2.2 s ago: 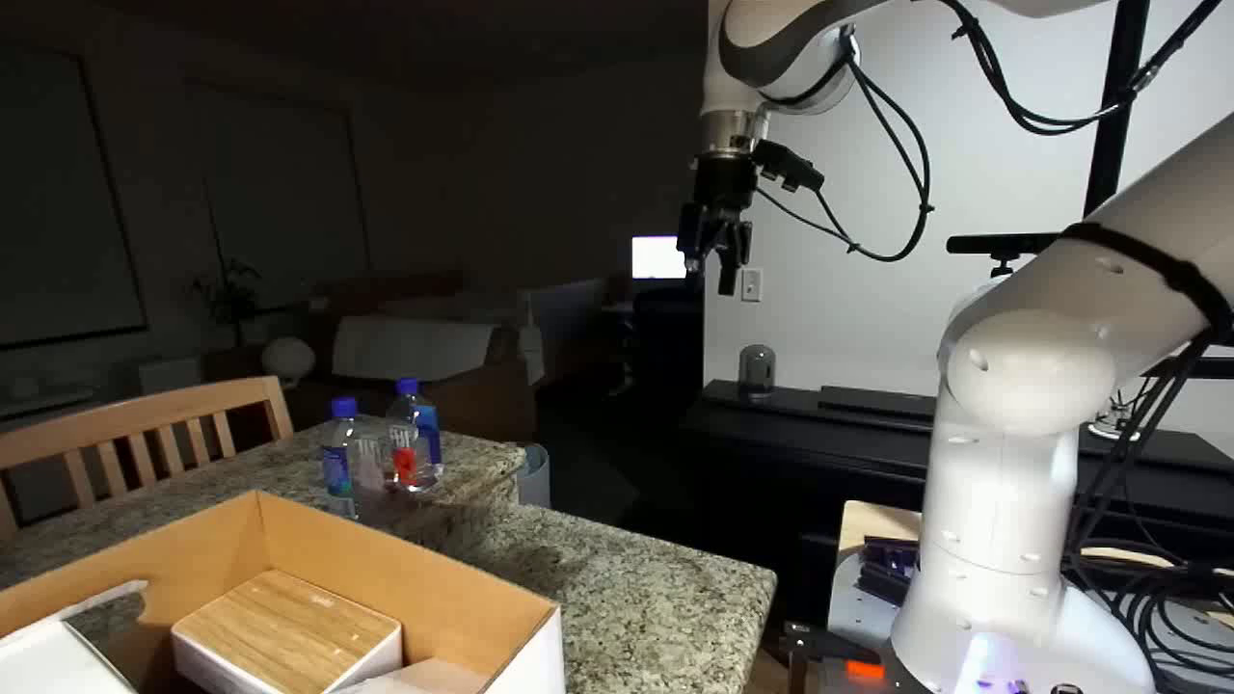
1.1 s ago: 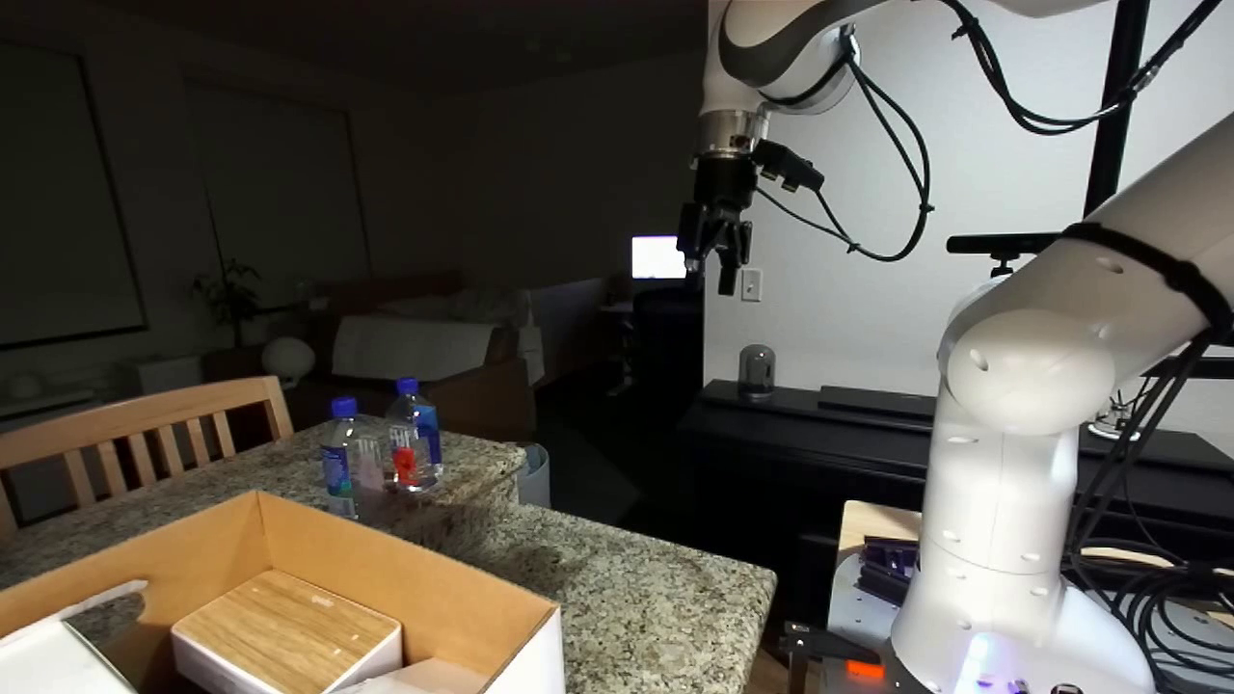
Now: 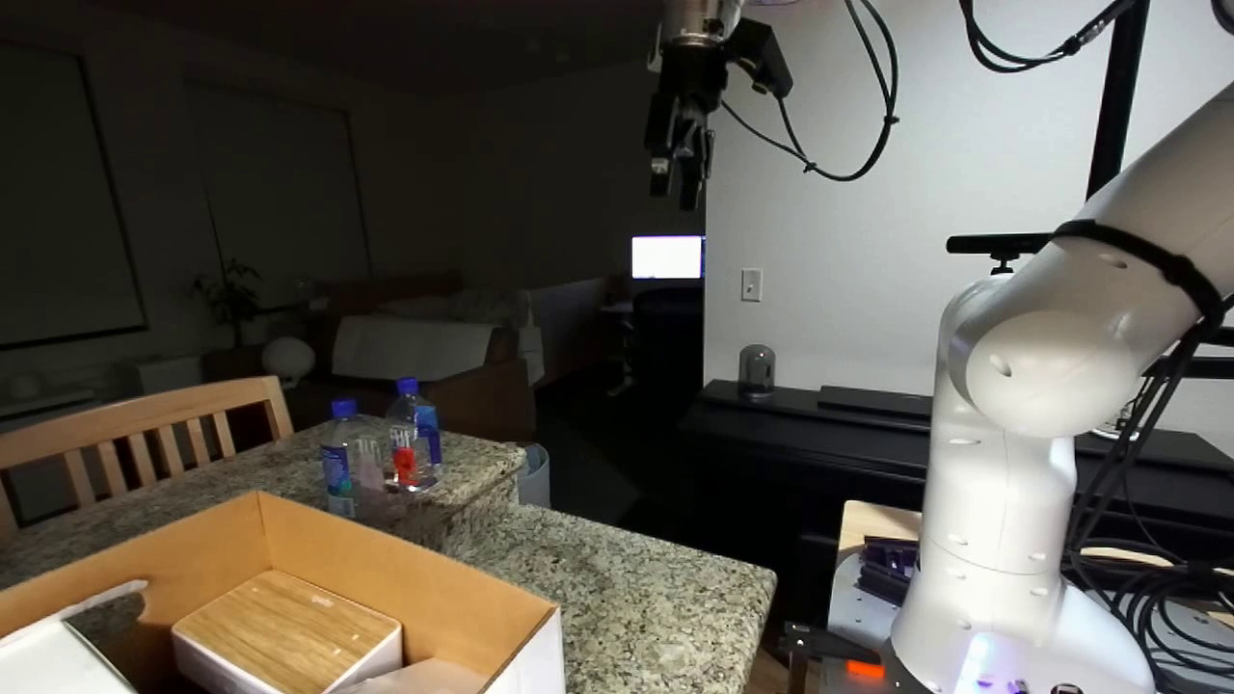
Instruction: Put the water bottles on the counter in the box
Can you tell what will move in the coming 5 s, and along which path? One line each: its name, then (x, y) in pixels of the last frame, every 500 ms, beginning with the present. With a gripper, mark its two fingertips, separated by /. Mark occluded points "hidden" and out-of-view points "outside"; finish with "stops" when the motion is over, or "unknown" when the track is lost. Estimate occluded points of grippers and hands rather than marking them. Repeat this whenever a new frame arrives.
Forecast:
black two-finger gripper: (659, 195)/(688, 208) (642, 203)/(675, 216) (596, 224)/(632, 235) (535, 254)/(576, 261) (482, 269)/(528, 273) (415, 283)/(473, 284) (402, 299)/(461, 294) (399, 311)/(457, 304) (394, 326)/(451, 318) (394, 339)/(448, 329) (389, 354)/(443, 343)

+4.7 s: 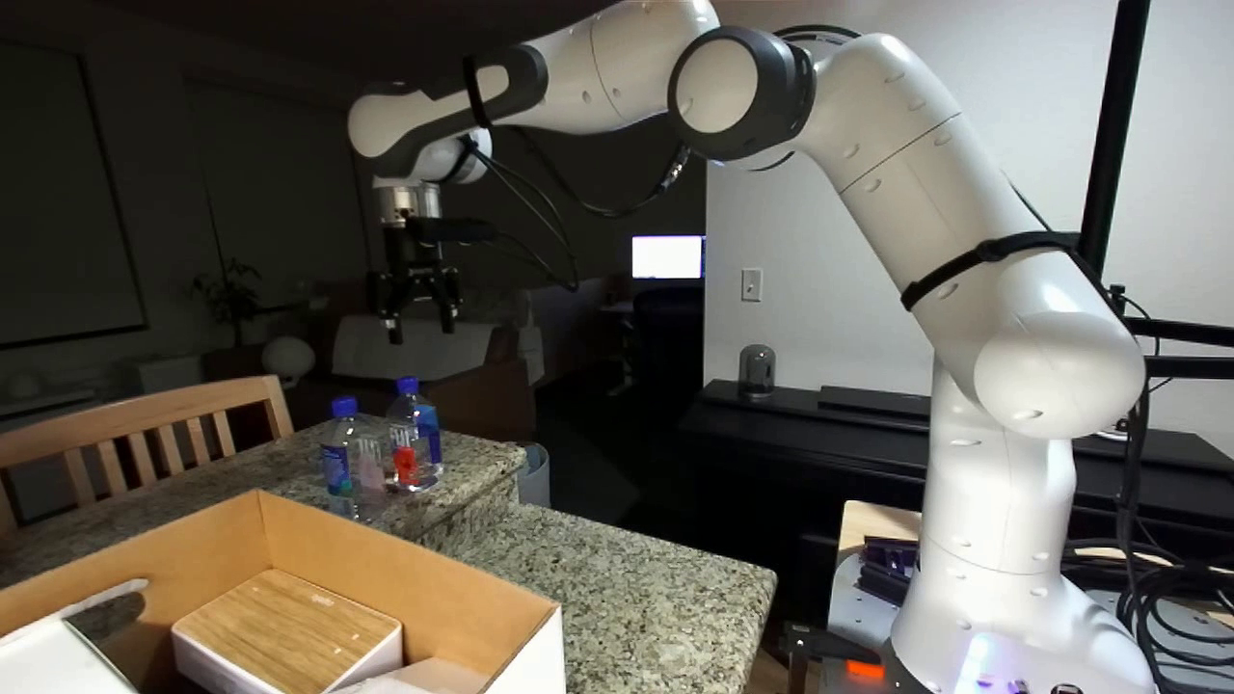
black two-finger gripper: (395, 343)/(449, 332) (383, 363)/(437, 352) (376, 379)/(431, 368) (373, 389)/(425, 382) (382, 388)/(411, 384) (387, 387)/(401, 385) (372, 387)/(409, 382) (364, 387)/(421, 380) (378, 387)/(423, 381) (391, 385)/(416, 381) (387, 373)/(412, 369)

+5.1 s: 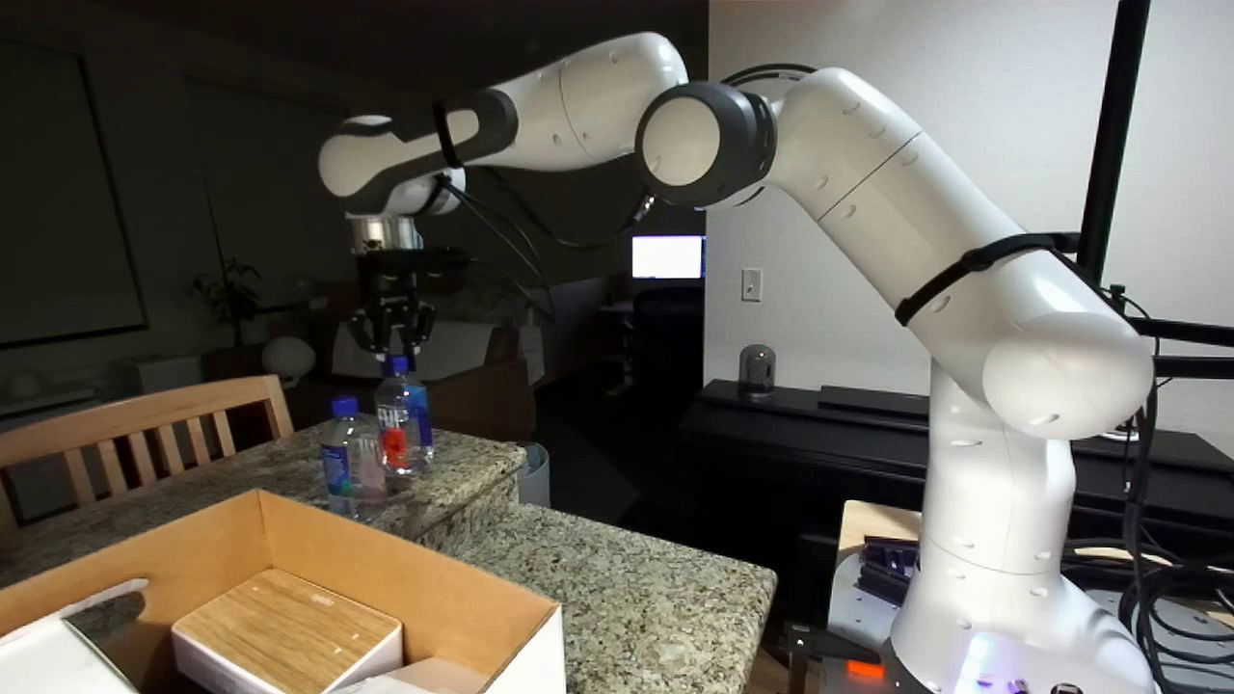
Fiji water bottle: (403, 418) (391, 332) (332, 270) (252, 293) (195, 353) (182, 441) (210, 497) (219, 519) (212, 529) (209, 545) (208, 539)
black two-finger gripper: (386, 370)/(411, 366) (370, 277)/(398, 274) (309, 201)/(341, 197) (223, 211)/(259, 209) (166, 262)/(202, 256) (151, 349)/(188, 336) (176, 410)/(207, 395) (188, 438)/(215, 421) (184, 448)/(215, 430) (176, 455)/(216, 435) (207, 394)/(260, 380)

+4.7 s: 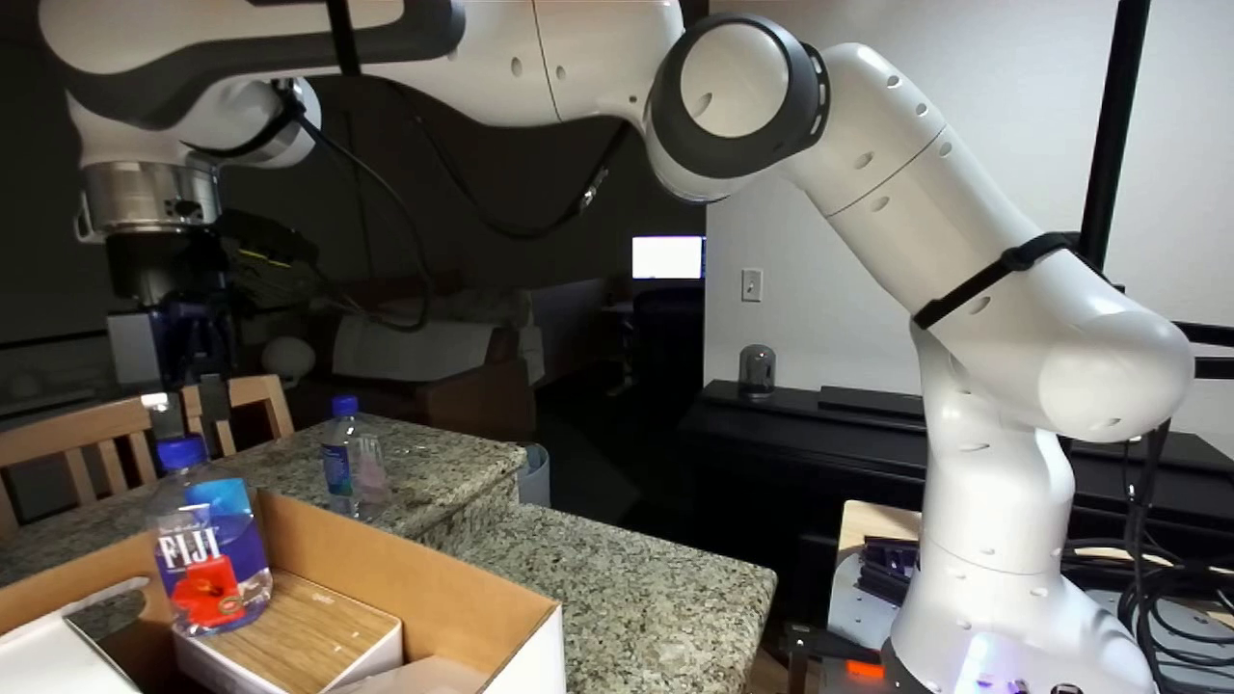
Fiji water bottle: (353, 459) (353, 459) (353, 459) (353, 459) (353, 459) (353, 459) (347, 457) (345, 456) (348, 458) (349, 459) (343, 434)
black two-finger gripper: (170, 438)/(218, 420) (225, 373)/(281, 360) (280, 324)/(341, 315) (318, 376)/(379, 360) (325, 400)/(388, 382) (326, 413)/(374, 396) (332, 416)/(353, 405) (334, 413)/(349, 404) (321, 417)/(361, 402) (314, 416)/(365, 398) (310, 384)/(356, 370)

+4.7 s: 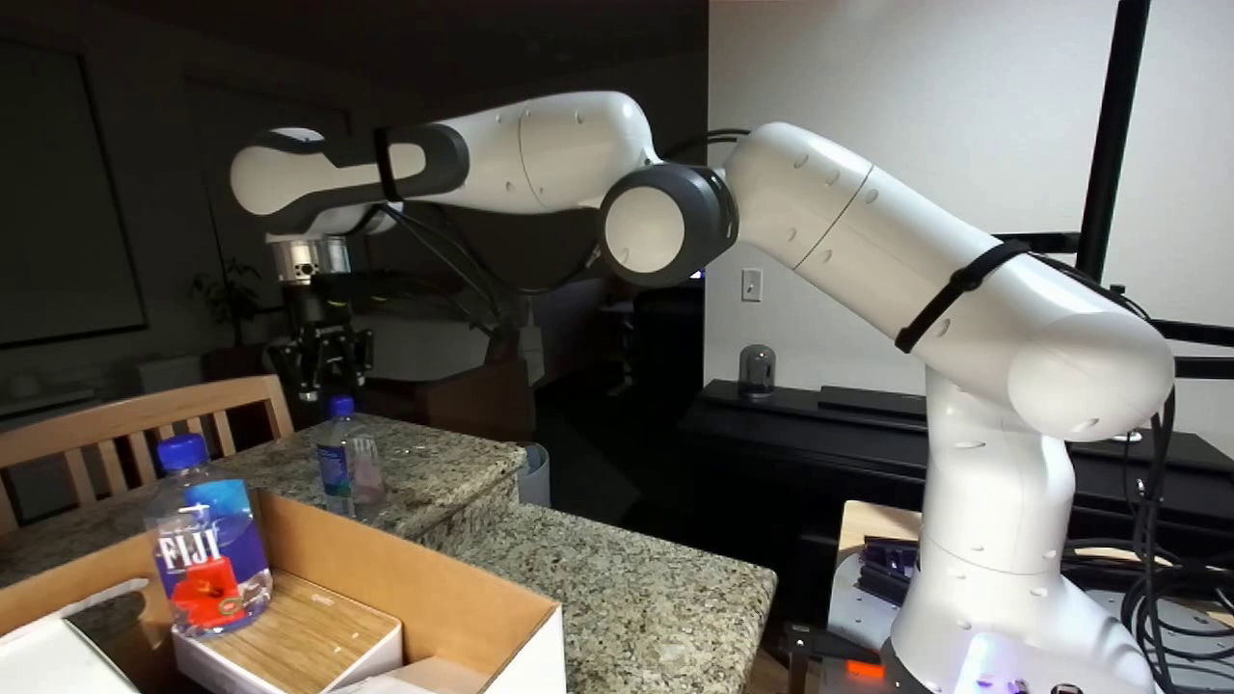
Fiji water bottle: (349, 459) (341, 421) (332, 383) (320, 335) (281, 270) (228, 289) (208, 337) (237, 381) (214, 435) (177, 497) (199, 544)
black two-finger gripper: (312, 414)/(364, 397) (309, 369)/(352, 356) (305, 324)/(340, 316) (296, 266)/(324, 263) (255, 184)/(287, 183) (199, 184)/(235, 184) (177, 223)/(209, 218) (199, 263)/(228, 256) (176, 320)/(205, 312) (144, 385)/(177, 374) (163, 435)/(196, 423)

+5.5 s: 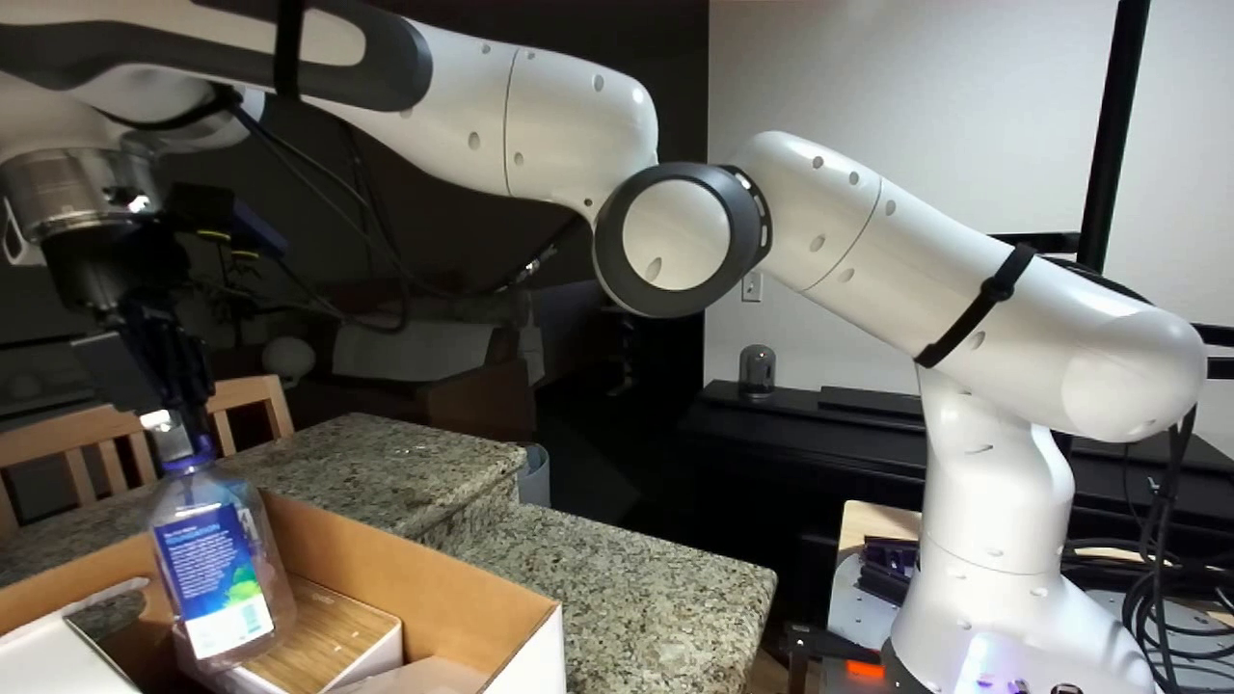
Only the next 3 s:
Fiji water bottle: (216, 557) (219, 554) (228, 583) (162, 642) stops
black two-finger gripper: (174, 457)/(206, 441) (175, 457)/(208, 441) (162, 441)/(205, 422) (157, 409)/(211, 387) (231, 333)/(286, 323) (304, 257)/(360, 260) (368, 191)/(424, 204)

